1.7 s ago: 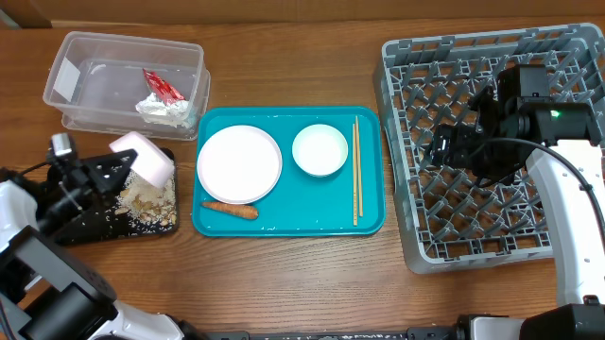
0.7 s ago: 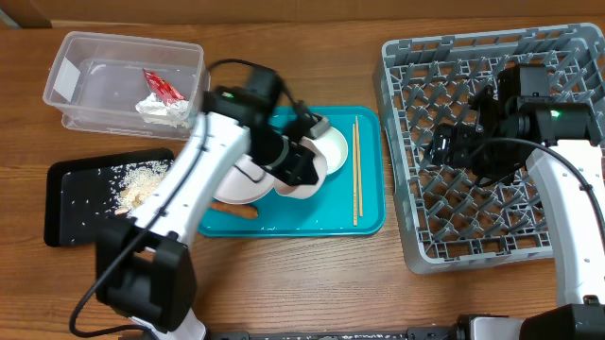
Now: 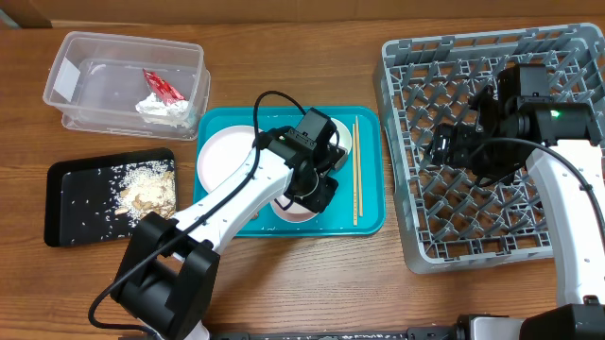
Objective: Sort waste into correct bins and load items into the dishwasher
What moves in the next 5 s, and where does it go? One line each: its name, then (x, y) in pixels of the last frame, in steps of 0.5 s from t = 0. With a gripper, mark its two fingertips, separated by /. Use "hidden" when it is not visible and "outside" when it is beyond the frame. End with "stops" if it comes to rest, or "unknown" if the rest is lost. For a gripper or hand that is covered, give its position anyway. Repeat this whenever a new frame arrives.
small pink bowl: (297, 196) (303, 197) (307, 198) (307, 198) (307, 198) (308, 201) (313, 199) (442, 116) (537, 55) hidden hidden
robot's left gripper: (316, 200)/(325, 204) (302, 186)/(313, 189) (194, 164)/(221, 158) (166, 173)/(195, 161) stops
robot's right gripper: (426, 156)/(473, 166) (426, 154)/(473, 164) (375, 160)/(419, 156) (329, 196)/(359, 188) (334, 203)/(346, 200) (336, 200)/(338, 199) (340, 198)/(340, 198) (446, 119)/(446, 119) outside outside outside

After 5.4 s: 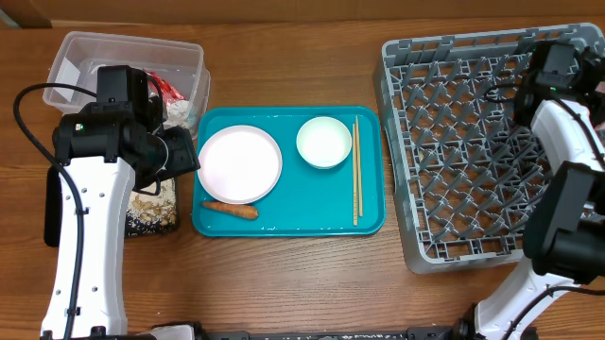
small pink bowl: (592, 94) (581, 99) (571, 104) (561, 109) (561, 109) (561, 109) (561, 109) (561, 109) hidden (561, 109) (561, 109)
small white bowl: (323, 143) (323, 143) (323, 143) (323, 143) (323, 143) (323, 143) (324, 148) (382, 62) (592, 49) (568, 83) (545, 94)
robot's right gripper: outside (556, 127)/(576, 130) (486, 103)/(530, 110) (337, 122)/(367, 117) (340, 141)/(356, 140) (349, 146)/(355, 146) (354, 149)/(355, 149) (443, 60)/(443, 60) (603, 70)/(603, 70) (575, 93)/(575, 93) (545, 105)/(545, 105)

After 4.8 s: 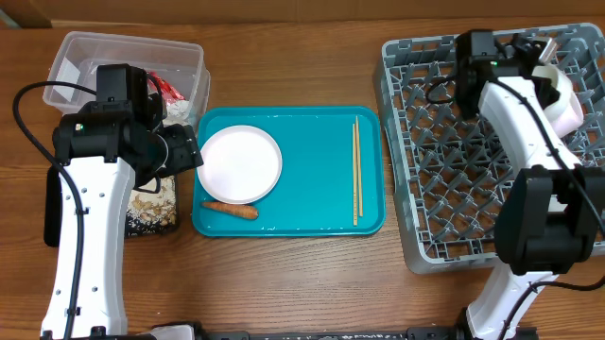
small white bowl: (551, 93) (535, 97) (535, 90) (521, 92) (506, 94) (491, 96) (485, 97) stops
pink plate: (239, 164) (239, 164) (239, 164) (239, 164) (239, 164) (239, 164) (239, 164) (239, 164) (239, 164) (256, 168) (286, 164)
robot's right gripper: (557, 99)/(557, 99) (545, 108)/(545, 108) (543, 99)/(543, 99) (538, 100)/(539, 100) (528, 98)/(529, 98) (482, 103)/(504, 106) (452, 106)/(485, 111) (312, 128)/(342, 122) (274, 164)/(297, 158) (291, 171)/(298, 169) (327, 158)/(327, 158)

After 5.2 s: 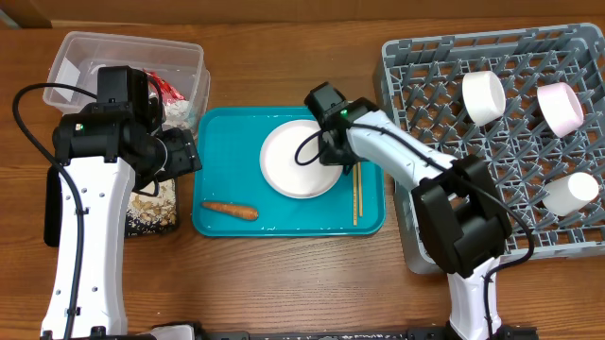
pink plate: (302, 159) (352, 102) (485, 45) (460, 82) (455, 87) (450, 93) (446, 97) stops
robot's right gripper: (344, 157)/(344, 157) (397, 95)/(397, 95) (522, 67)/(522, 67) (483, 99)/(483, 99) (417, 106)/(446, 106) (375, 120)/(420, 117) (324, 154)/(358, 150) (324, 182)/(352, 180) (330, 183)/(358, 182) (341, 191)/(355, 190) (350, 193)/(350, 193)

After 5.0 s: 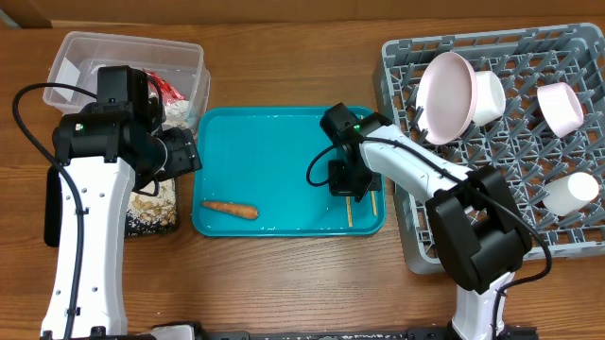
wooden chopstick: (347, 177) (347, 177) (347, 177) (358, 176) (384, 173) (411, 170) (418, 176) hidden hidden hidden hidden
robot's right gripper: (350, 194)/(350, 194) (357, 160)/(363, 160) (341, 186)/(357, 183) (351, 194)/(351, 194) (371, 160)/(371, 160) (422, 168)/(423, 168) (417, 182)/(428, 181) (382, 134)/(405, 131) (359, 165)/(379, 161) (361, 182)/(378, 179) (366, 185)/(367, 185)

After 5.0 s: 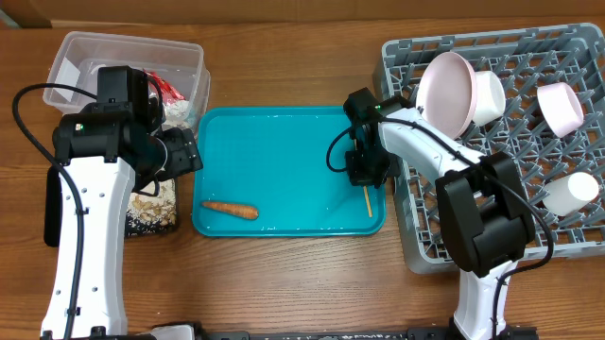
wooden chopstick: (361, 168) (364, 151) (403, 153) hidden hidden hidden hidden hidden hidden hidden hidden
robot's left gripper: (158, 175)/(197, 161) (158, 175)/(197, 160) (158, 175)/(197, 160) (158, 176)/(197, 160) (174, 178)/(216, 159) (213, 211)/(250, 185) (220, 224)/(252, 196) (236, 217)/(251, 203) (234, 206)/(244, 199) (174, 184)/(183, 177) (106, 201)/(113, 193)
robot's right gripper: (366, 185)/(367, 185) (371, 170)/(371, 170) (425, 164)/(425, 164) (420, 177)/(425, 176) (458, 139)/(487, 144) (464, 145)/(506, 156) stops

